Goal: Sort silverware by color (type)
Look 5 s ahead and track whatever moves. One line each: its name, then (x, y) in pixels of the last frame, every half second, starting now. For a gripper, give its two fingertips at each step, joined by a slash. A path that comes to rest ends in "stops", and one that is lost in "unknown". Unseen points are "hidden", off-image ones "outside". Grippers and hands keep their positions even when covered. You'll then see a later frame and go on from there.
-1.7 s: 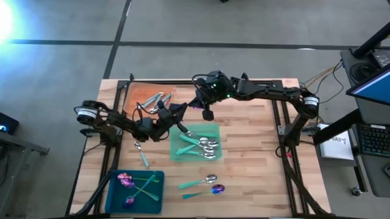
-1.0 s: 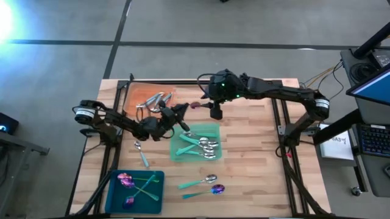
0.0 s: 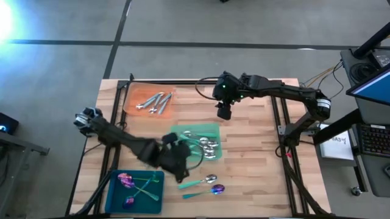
robot's left gripper: (190, 153)/(190, 153) (155, 171)/(155, 171) (140, 183)/(140, 183) (137, 182)/(137, 183) (145, 187)/(147, 192) (149, 191)/(150, 197) (149, 191)/(151, 197) (150, 193)/(152, 199) (151, 193)/(152, 199) (151, 194)/(152, 200) (152, 196)/(154, 202)
robot's right gripper: (216, 106)/(217, 101) (214, 128)/(214, 122) (215, 162)/(213, 156) (215, 175)/(214, 169) (213, 180)/(212, 174) (206, 184)/(204, 178) (202, 184)/(201, 178) (204, 183)/(202, 178) (202, 185)/(201, 180) (200, 183)/(199, 178) (202, 182)/(202, 181)

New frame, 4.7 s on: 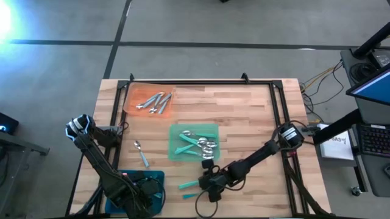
mint-handled silver spoon: (199, 182) (195, 170) (192, 158) (186, 155) (181, 162) (181, 163) (181, 164) (181, 165) (181, 166) (182, 167) (182, 161)
robot's left gripper: (151, 194)/(152, 200) (157, 196)/(159, 202) (169, 181)/(171, 187) (168, 161)/(171, 166) (170, 160)/(174, 165) (172, 162)/(173, 163) (173, 162)/(175, 165) (173, 157)/(178, 164) (175, 160)/(180, 168) (179, 166)/(180, 168) (180, 162)/(180, 163)
robot's right gripper: (202, 182)/(201, 179) (203, 180)/(202, 180) (200, 155)/(200, 155) (190, 154)/(190, 154) (186, 163)/(186, 162) (187, 165)/(187, 165) (186, 164)/(186, 164) (186, 164)/(186, 164) (185, 165)/(185, 164) (185, 165)/(185, 164) (192, 164)/(191, 159)

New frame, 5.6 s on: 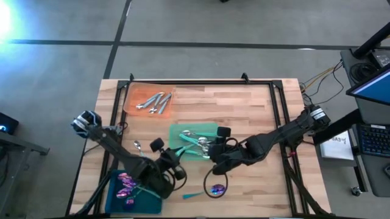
mint-handled silver spoon: (185, 149) (190, 151) (194, 152) (194, 154) stops
robot's left gripper: (183, 147)/(184, 148) (187, 137)/(188, 138) (196, 138)/(197, 139) (200, 139)/(201, 141) (199, 142)/(201, 145) (184, 144)/(187, 149) (151, 149)/(156, 153) (142, 150)/(147, 152) (139, 152)/(144, 153) (136, 153)/(141, 153) (140, 150)/(141, 150)
robot's right gripper: (207, 151)/(208, 144) (217, 147)/(218, 141) (219, 145)/(219, 140) stops

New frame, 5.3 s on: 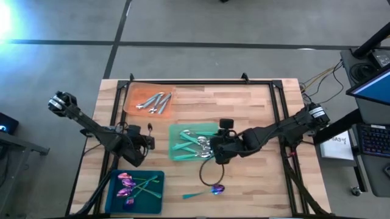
small grey-handled spoon: (149, 136) (163, 129) (171, 129) (178, 131) (184, 133) (185, 131) (185, 128) (186, 124) (186, 112) (182, 98) (173, 93)
robot's left gripper: (150, 137)/(150, 138) (165, 126)/(165, 126) (176, 130)/(176, 130) (185, 130)/(185, 131) (185, 129)/(185, 130) (185, 128)/(185, 128) (184, 128)/(187, 130) (185, 131)/(190, 134) (172, 123)/(177, 126) (159, 113)/(165, 116) (161, 115)/(167, 117)
robot's right gripper: (214, 140)/(215, 135) (188, 147)/(189, 141) (186, 142)/(187, 134) (186, 141)/(187, 133) (186, 139)/(186, 134) (186, 136)/(186, 135) (186, 133)/(186, 132) (186, 124)/(187, 123) (188, 115)/(189, 114) (185, 102)/(185, 101) (173, 97)/(174, 96)

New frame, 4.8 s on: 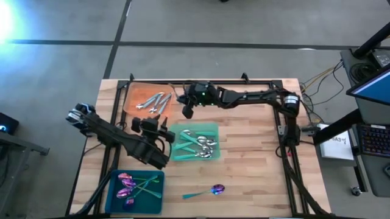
small grey-handled spoon: (176, 94) (169, 92) (163, 93) (163, 105) stops
robot's left gripper: (161, 114)/(166, 117) (161, 115)/(167, 117) (159, 114)/(165, 116) (159, 114)/(164, 116) (158, 115)/(163, 118) (161, 122)/(166, 126) (177, 150)/(179, 155) (177, 163)/(179, 169) (175, 170)/(178, 176) stops
robot's right gripper: (178, 98)/(178, 98) (166, 96)/(166, 96) (165, 95)/(165, 94) (166, 98)/(168, 94) (185, 114)/(186, 109) (205, 136)/(205, 132) (216, 170)/(215, 165) (213, 185)/(211, 181) (210, 189)/(209, 185) (209, 193)/(208, 189) (208, 191)/(208, 189)

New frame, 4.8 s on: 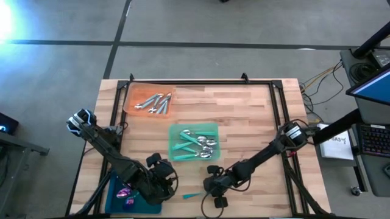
iridescent purple spoon: (205, 192) (204, 191) (211, 189) (211, 189) (211, 189) (211, 188) (205, 175) (200, 161) (195, 151) stops
robot's left gripper: (175, 170)/(178, 176) (175, 170)/(178, 176) (175, 171)/(178, 177) (175, 171)/(178, 177) (175, 171)/(178, 177) (176, 171)/(178, 177) (180, 169)/(182, 175) (182, 156)/(186, 162) (180, 147)/(185, 153) (182, 148)/(187, 153) (184, 148)/(186, 150)
robot's right gripper: (208, 193)/(208, 189) (210, 190)/(210, 189) (215, 188)/(215, 188) (218, 188)/(217, 187) (219, 189)/(218, 186) (220, 186)/(220, 186) (211, 176)/(211, 176) (205, 151)/(206, 151) (200, 151)/(200, 151) stops

